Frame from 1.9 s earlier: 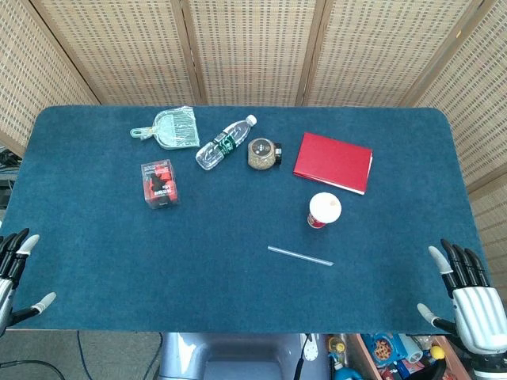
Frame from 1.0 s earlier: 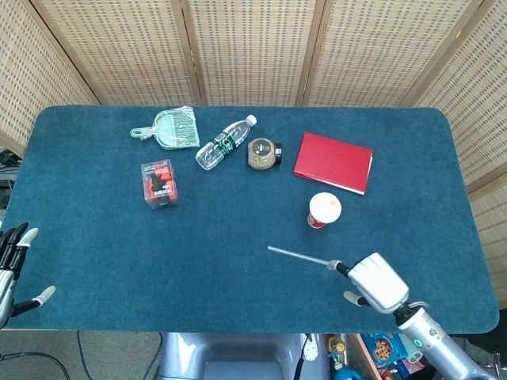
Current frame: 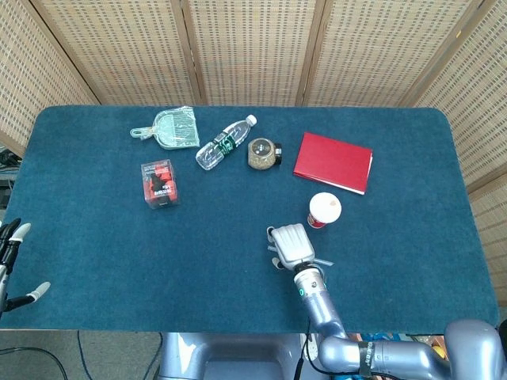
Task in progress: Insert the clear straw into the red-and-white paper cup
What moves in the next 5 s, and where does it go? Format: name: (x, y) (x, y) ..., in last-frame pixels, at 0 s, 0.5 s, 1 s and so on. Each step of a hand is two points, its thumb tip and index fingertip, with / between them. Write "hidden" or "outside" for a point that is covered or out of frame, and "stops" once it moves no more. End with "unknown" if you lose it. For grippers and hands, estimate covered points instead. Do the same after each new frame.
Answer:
clear straw: (300, 256) (300, 256) (300, 256) (301, 256) (301, 255) (287, 251) (265, 220) (286, 181) (316, 167) (328, 176) (329, 179)
right robot hand: (273, 260)/(270, 241) (276, 255)/(276, 241) (280, 253)/(281, 244) (281, 253)/(282, 246) (281, 253)/(281, 248) (267, 252)/(267, 247) (253, 219)/(253, 214) (279, 175)/(280, 168) (314, 158)/(316, 151) (328, 167)/(330, 161) (327, 169)/(329, 164)

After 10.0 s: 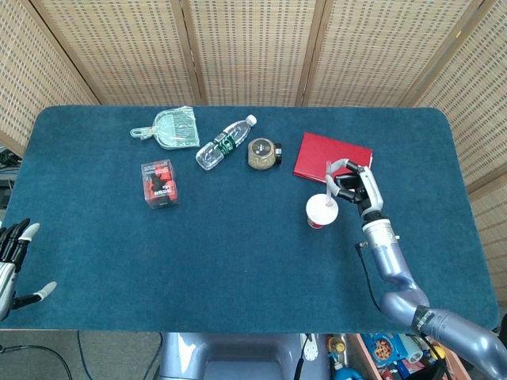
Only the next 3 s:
clear straw: (329, 187) (334, 188) (329, 199) (330, 200) (330, 203) stops
right robot hand: (327, 177)/(329, 172) (334, 178)/(335, 173) (328, 188)/(329, 183) (330, 189)/(331, 184) (326, 198)/(334, 193) (326, 202)/(333, 184) (348, 220)/(355, 165)

